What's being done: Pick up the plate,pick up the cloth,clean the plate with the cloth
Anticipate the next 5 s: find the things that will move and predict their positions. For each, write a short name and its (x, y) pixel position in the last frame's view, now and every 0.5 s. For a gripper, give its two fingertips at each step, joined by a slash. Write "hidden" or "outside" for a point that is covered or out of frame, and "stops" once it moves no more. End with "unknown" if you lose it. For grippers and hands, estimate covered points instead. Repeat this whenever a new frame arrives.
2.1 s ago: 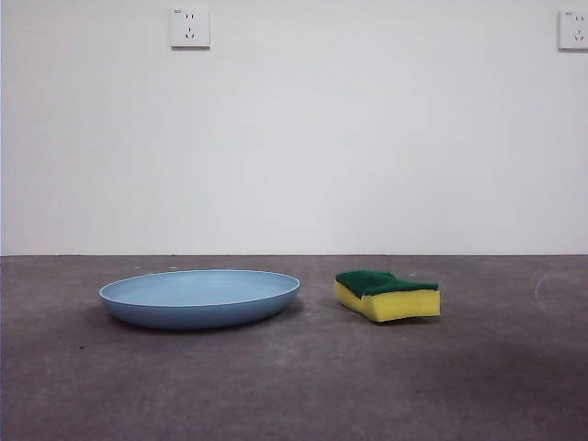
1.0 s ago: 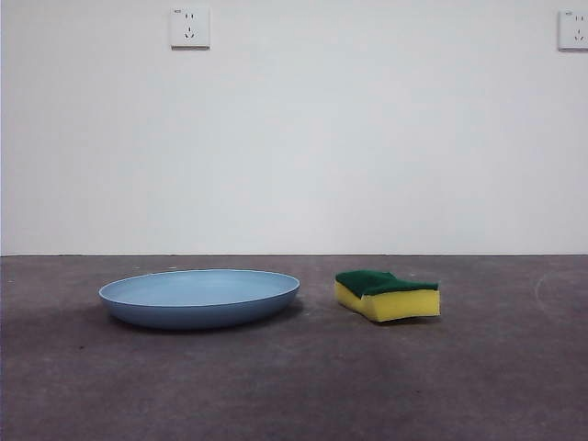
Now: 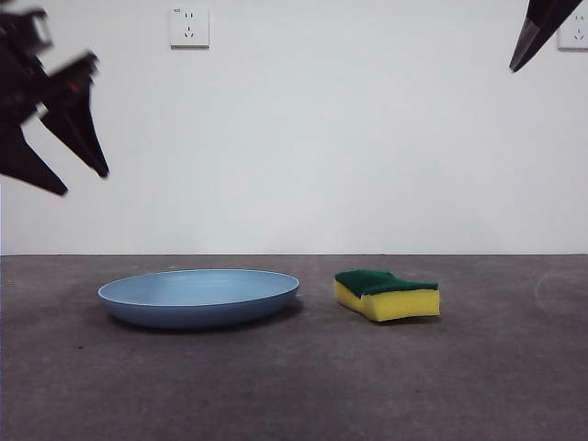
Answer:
blue plate: (199, 299) (200, 299) (204, 295) (190, 207) (117, 36) (108, 44) (114, 51) (197, 205) (310, 188) (316, 199) (314, 194)
yellow and green sponge: (388, 296) (388, 296) (388, 296) (388, 296) (388, 296) (387, 299) (384, 291) (371, 121) (272, 169) (374, 184) (373, 185)
left gripper: (64, 193)/(106, 175) (100, 295)/(141, 285) (116, 297)/(124, 294) (105, 195)/(112, 191) (0, 15)/(3, 10) outside outside (112, 181)/(119, 178) (203, 171)/(211, 167) (212, 181)/(220, 178) (213, 174)/(222, 171)
right gripper: (513, 71)/(586, 108) (513, 71)/(586, 108) (510, 71)/(584, 109) (425, 67)/(493, 113) (356, 194)/(404, 203) (377, 292)/(401, 291) (387, 285)/(396, 286) (377, 110)/(386, 111) (277, 157)/(287, 159) (377, 178)/(386, 178) (377, 175)/(386, 176)

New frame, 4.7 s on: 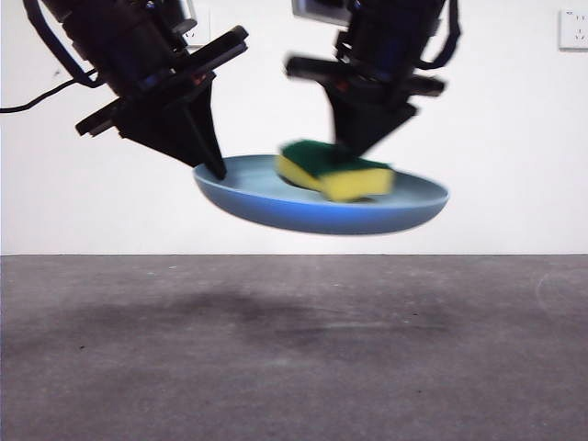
blue plate: (321, 194) (312, 195) (308, 188) (218, 237) (206, 300) stops
yellow and green sponge: (334, 171) (390, 191) (306, 142) (374, 25) hidden (375, 164) (372, 269) (371, 297) stops
left gripper: (216, 179)/(224, 175) (212, 172)/(220, 169) (208, 175)/(216, 172) (136, 208)/(143, 206) (123, 274)/(144, 277) (107, 94)/(170, 85) (44, 26)/(121, 14) (37, 16)/(111, 7) outside outside outside
right gripper: (341, 161)/(350, 162) (393, 182)/(403, 182) (310, 134)/(319, 136) outside outside (378, 160)/(388, 161) (357, 260)/(396, 258) (359, 148)/(410, 155) outside outside outside

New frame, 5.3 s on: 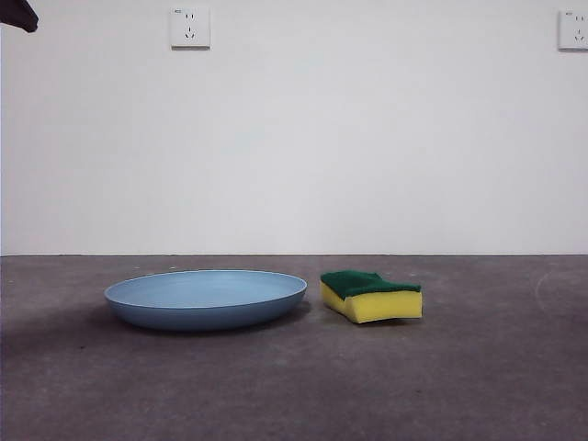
left gripper: (32, 31)/(38, 23) (6, 28)/(11, 20) outside outside outside outside outside outside outside outside outside

